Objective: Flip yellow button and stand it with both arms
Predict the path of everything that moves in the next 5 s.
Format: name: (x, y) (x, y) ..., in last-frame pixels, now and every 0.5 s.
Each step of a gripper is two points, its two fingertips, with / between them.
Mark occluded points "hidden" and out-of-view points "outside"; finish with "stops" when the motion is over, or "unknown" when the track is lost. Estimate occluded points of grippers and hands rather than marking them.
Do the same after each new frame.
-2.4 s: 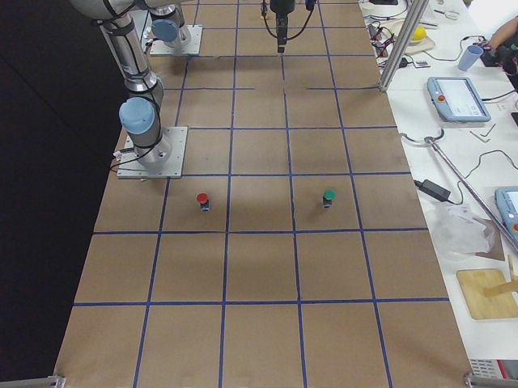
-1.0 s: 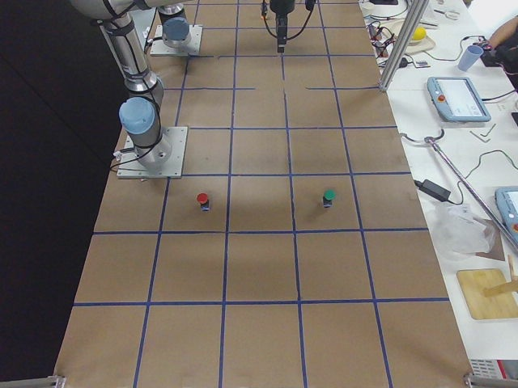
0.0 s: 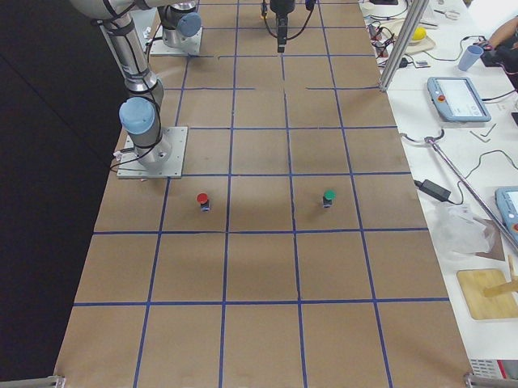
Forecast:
robot's left gripper: outside/(256, 1) (269, 3)/(256, 6) (269, 6)/(257, 8) (266, 9)/(261, 10) (266, 11)/(261, 12) (269, 14)/(265, 14) (266, 12)/(262, 10) (265, 5)/outside outside outside outside
robot's right gripper: (280, 36)/(281, 52) (280, 36)/(281, 52) (280, 36)/(280, 52) (280, 36)/(280, 52) (280, 37)/(281, 52) (281, 37)/(282, 53) (282, 37)/(283, 54) (285, 40)/(284, 57) (288, 43)/(282, 64) (286, 9)/(272, 34) outside

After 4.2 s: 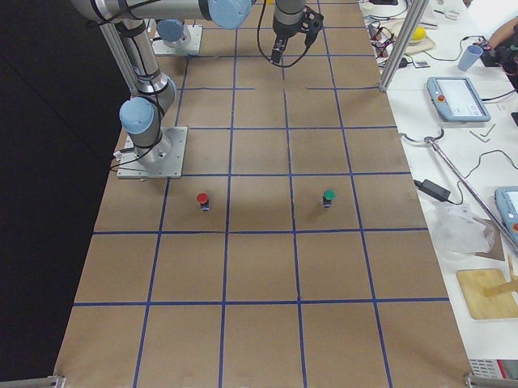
yellow push button: hidden hidden hidden hidden hidden hidden hidden hidden hidden (265, 47) (265, 99)
robot's left gripper: outside outside outside outside outside outside outside outside (262, 1)/outside (258, 4)/outside (258, 7)/outside
robot's right gripper: (286, 36)/(277, 59) outside/(273, 16) outside outside/(271, 5) outside/(266, 5) outside/(263, 0) outside outside outside/(269, 8) (267, 29)/(265, 39) (269, 78)/(270, 86)

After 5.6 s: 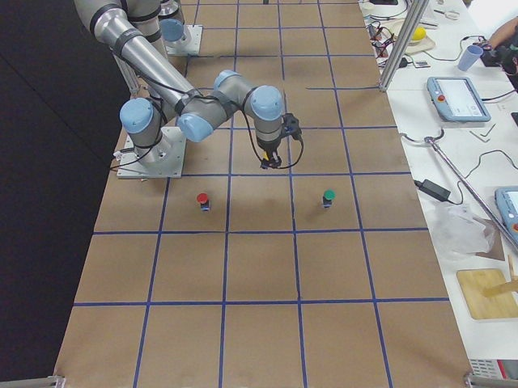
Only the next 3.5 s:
yellow push button: (265, 161) (265, 181) (265, 201) stops
robot's left gripper: (266, 3)/(266, 5) outside outside outside stops
robot's right gripper: (268, 157)/(272, 165) (266, 189)/(272, 196) (266, 196)/(273, 202) (265, 191)/(281, 207) (271, 161)/(287, 181) (282, 110)/(292, 132) (283, 62)/(288, 80) (283, 51)/(284, 67)

